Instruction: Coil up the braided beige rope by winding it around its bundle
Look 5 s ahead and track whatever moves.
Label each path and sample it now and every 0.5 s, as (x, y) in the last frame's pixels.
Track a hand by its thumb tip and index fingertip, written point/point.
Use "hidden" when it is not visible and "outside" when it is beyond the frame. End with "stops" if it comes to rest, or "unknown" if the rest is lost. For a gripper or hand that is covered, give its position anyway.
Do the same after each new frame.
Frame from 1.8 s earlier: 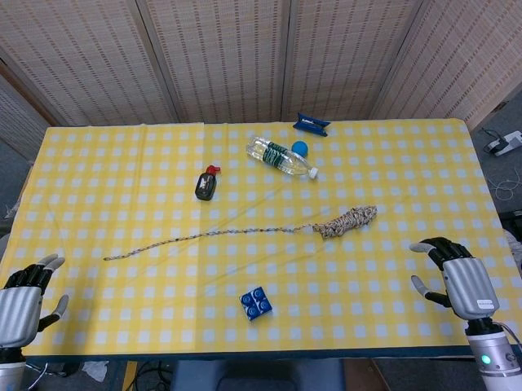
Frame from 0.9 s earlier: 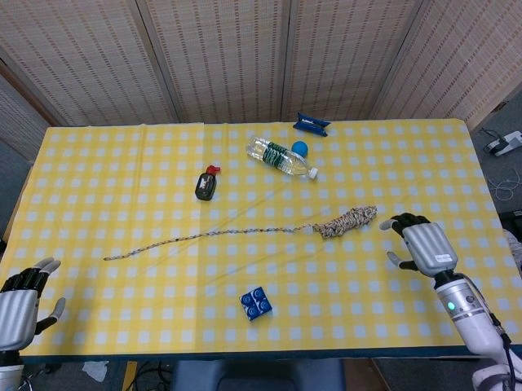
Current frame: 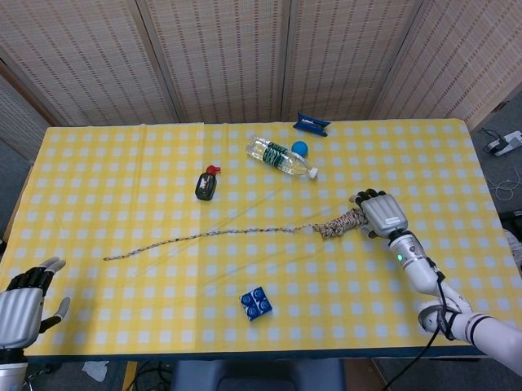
left robot hand: (68, 299)/(64, 261) (69, 299)/(65, 262) (71, 298)/(68, 261) (69, 296)/(67, 261) (72, 279)/(71, 243) (104, 258)/(108, 228) (121, 252)/(125, 232) (133, 252)/(137, 240) (137, 252)/(140, 244) stops
right robot hand: (362, 228)/(350, 200) (355, 231)/(343, 205) (356, 232)/(347, 209) (352, 232)/(345, 211) (343, 231)/(337, 207) (335, 226)/(331, 204) stops

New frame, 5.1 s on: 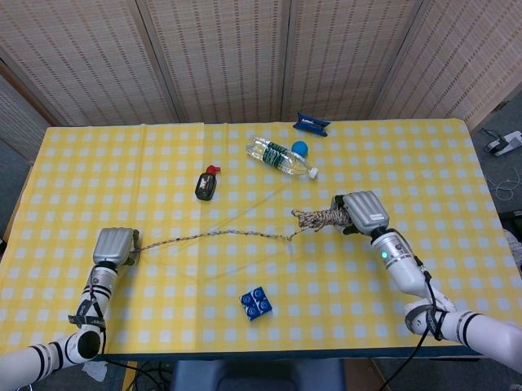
braided beige rope: (296, 225) (296, 225) (293, 220) (277, 215) (241, 219) (217, 229) (215, 234) (230, 225) (242, 209) (252, 195) (258, 184)
left robot hand: (138, 252)/(139, 247) (137, 252)/(138, 247) (135, 241)/(135, 236) (145, 233)/(145, 228) (183, 226)/(183, 222) (210, 205)/(210, 200) (197, 181)/(196, 176) (159, 190)/(158, 185) (138, 203)/(136, 199) (124, 213)/(122, 209) (115, 216)/(113, 211)
right robot hand: (335, 226)/(332, 204) (335, 226)/(332, 204) (329, 222)/(326, 200) (308, 218)/(304, 196) (262, 218)/(258, 197) (229, 230)/(224, 208) (227, 241)/(219, 217) (242, 233)/(237, 207) (254, 218)/(251, 190) (267, 205)/(264, 175) (275, 191)/(275, 164)

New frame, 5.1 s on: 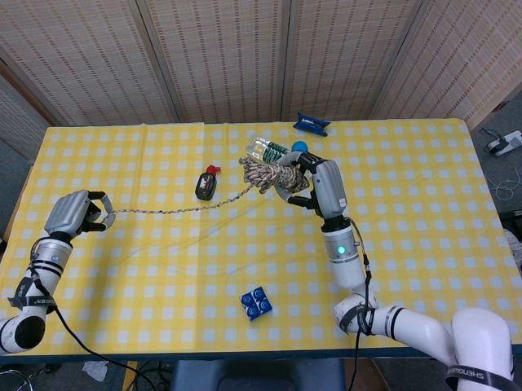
braided beige rope: (259, 182) (242, 189) (225, 196) (209, 219) (206, 233) (224, 225) (238, 207) (247, 194) (240, 193) (229, 193) (216, 207)
left robot hand: (113, 216)/(112, 211) (136, 208)/(136, 204) (181, 214)/(181, 209) (211, 204)/(211, 199) (184, 178)/(182, 173) (155, 196)/(153, 191) (139, 212)/(137, 207) (133, 215)/(131, 211) (140, 211)/(140, 207) (182, 221)/(182, 216) (224, 223)/(224, 218)
right robot hand: (277, 188)/(277, 162) (259, 196)/(258, 173) (236, 202)/(233, 180) (215, 227)/(210, 204) (219, 244)/(211, 218) (234, 233)/(228, 206) (252, 218)/(247, 188) (261, 205)/(258, 177) (254, 202)/(251, 177) (240, 201)/(238, 177) (225, 216)/(221, 190)

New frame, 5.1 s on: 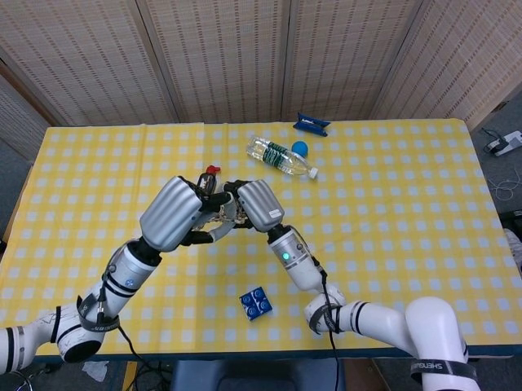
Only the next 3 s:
braided beige rope: (214, 211) (203, 227) (202, 227) (204, 227) (206, 221) (210, 217) (223, 218)
left robot hand: (232, 223)/(232, 218) (232, 196)/(231, 190) (205, 173)/(203, 168) (177, 178)/(175, 173) (157, 185)/(156, 177) (153, 189)/(154, 167) (135, 198)/(129, 158)
right robot hand: (222, 220)/(217, 194) (213, 236)/(207, 210) (212, 240)/(205, 214) (215, 239)/(208, 211) (219, 234)/(214, 206) (223, 230)/(218, 203) (234, 227)/(228, 202)

